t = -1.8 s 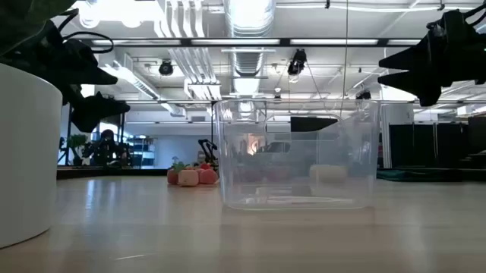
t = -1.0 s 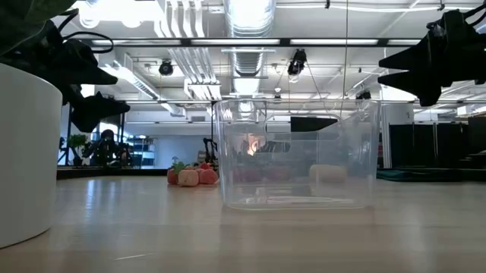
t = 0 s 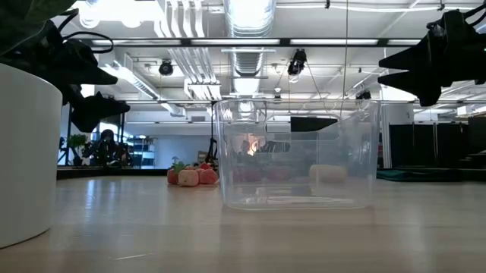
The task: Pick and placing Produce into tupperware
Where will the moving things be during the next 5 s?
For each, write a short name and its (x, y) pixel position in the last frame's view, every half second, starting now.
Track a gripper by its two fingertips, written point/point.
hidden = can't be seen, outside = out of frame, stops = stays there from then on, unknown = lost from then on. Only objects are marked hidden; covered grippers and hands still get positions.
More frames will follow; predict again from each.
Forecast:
robot's left gripper: (124, 117)/(113, 94) (124, 117)/(113, 94) (124, 117)/(113, 94) (138, 53)/(123, 22) outside (142, 73)/(138, 44) (117, 85)/(114, 60) (29, 131)/(34, 109) (49, 144)/(55, 122) (88, 127)/(81, 100) (132, 107)/(127, 88)
robot's right gripper: (378, 68)/(377, 82) (378, 68)/(377, 82) (378, 68)/(377, 82) (382, 32)/(378, 55) (397, 2)/(387, 29) outside/(385, 6) (373, 4)/(375, 22) outside/(360, 13) outside/(355, 10) outside/(355, 10) (354, 5)/(357, 15)

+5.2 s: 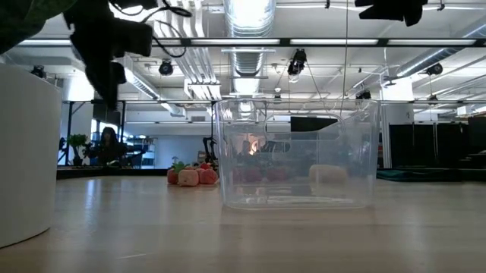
red round fruit: hidden hidden hidden hidden hidden hidden hidden (89, 163) (210, 99) (262, 75) (282, 140)
robot's left gripper: (108, 109)/(101, 96) (61, 146)/(43, 149) (62, 162)/(37, 165) (44, 171)/(24, 175) (36, 182)/(18, 189) (33, 184)/(24, 187) (30, 178)/(20, 182) (96, 165)/(90, 168) (226, 99)/(226, 97) (266, 82)/(265, 73) (280, 92)/(285, 68)
robot's right gripper: (354, 8)/(358, 18) (355, 25)/(362, 35) (355, 32)/(363, 41) (357, 38)/(365, 46) (359, 42)/(368, 51) (361, 46)/(369, 54) (362, 48)/(370, 55) (362, 48)/(371, 56) (362, 48)/(371, 56) (367, 56)/(374, 62) (370, 60)/(377, 65)

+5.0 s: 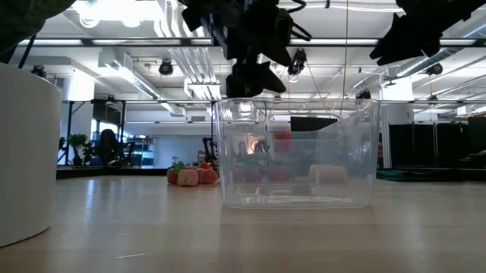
red round fruit: (282, 140) (260, 181) (267, 182) (263, 182) (267, 182) (269, 181) stops
robot's left gripper: (280, 92)/(285, 68) (272, 67)/(280, 37) (260, 55)/(266, 30) (239, 61)/(240, 39) (236, 63)/(236, 44) (236, 65)/(236, 46) (238, 63)/(241, 43) (250, 55)/(253, 34) (249, 60)/(253, 41) (244, 71)/(248, 53) (249, 67)/(254, 48)
robot's right gripper: (370, 60)/(377, 65) (360, 44)/(369, 57) (343, 9)/(351, 31) (400, 76)/(402, 82) outside outside outside outside outside outside outside

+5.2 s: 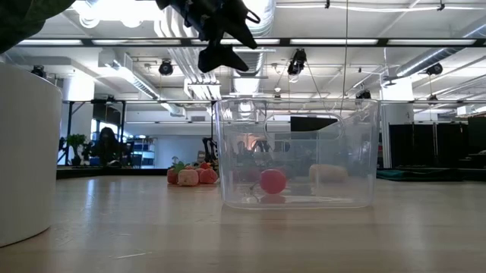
robot's left gripper: (247, 69)/(255, 49) (245, 70)/(255, 49) (246, 71)/(255, 50) (245, 72)/(255, 51) (245, 72)/(255, 51) (242, 75)/(251, 54) (234, 88)/(243, 68) stops

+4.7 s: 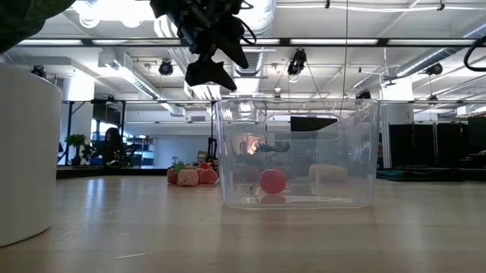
yellow lemon: hidden hidden hidden hidden hidden hidden (285, 93) (267, 128) (249, 163) (245, 170) (245, 170)
red strawberry: (174, 175) (174, 175) (174, 175) (174, 175) (174, 175) (174, 175) (174, 175) (174, 175) (174, 175) (174, 175) (180, 162)
robot's left gripper: (235, 88)/(245, 69) (235, 89)/(245, 71) (235, 90)/(245, 72) (235, 90)/(245, 71) (239, 90)/(250, 72) (233, 84)/(243, 61) (194, 92)/(197, 82) (176, 99)/(174, 90) (174, 155)/(170, 155) (180, 177)/(174, 180) (176, 174)/(174, 175)
robot's right gripper: outside outside outside outside (477, 117)/(472, 127) (342, 96)/(342, 114) (265, 95)/(276, 114) (277, 65)/(304, 79) (325, 50)/(350, 59) (352, 66)/(376, 71) (363, 75)/(388, 83)

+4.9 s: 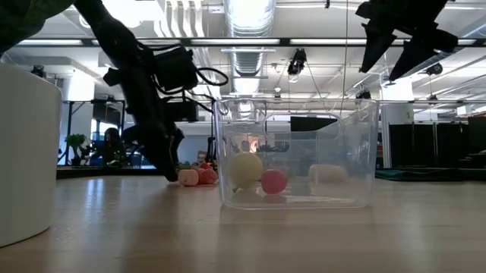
red strawberry: (174, 175) (206, 109) hidden hidden hidden hidden hidden hidden hidden hidden hidden
small reddish fruit: hidden hidden hidden hidden hidden hidden hidden (336, 177) (335, 175) (333, 173) (302, 169)
robot's left gripper: (178, 178)/(175, 180) (211, 113)/(208, 110) (239, 115)/(233, 109) (254, 129)/(244, 114) (242, 117)/(236, 103) (217, 114)/(216, 103) (212, 119)/(210, 109) (209, 121)/(208, 111) (208, 122)/(207, 112) (199, 127)/(196, 119) (182, 129)/(177, 122)
robot's right gripper: (363, 74)/(389, 82) (354, 76)/(379, 86) (349, 75)/(375, 86) (351, 79)/(378, 90) (362, 123)/(389, 128) (341, 157)/(364, 161) (331, 174)/(352, 177) (332, 174)/(346, 177) (335, 176)/(344, 178) (334, 154)/(342, 158) (298, 112)/(305, 124)

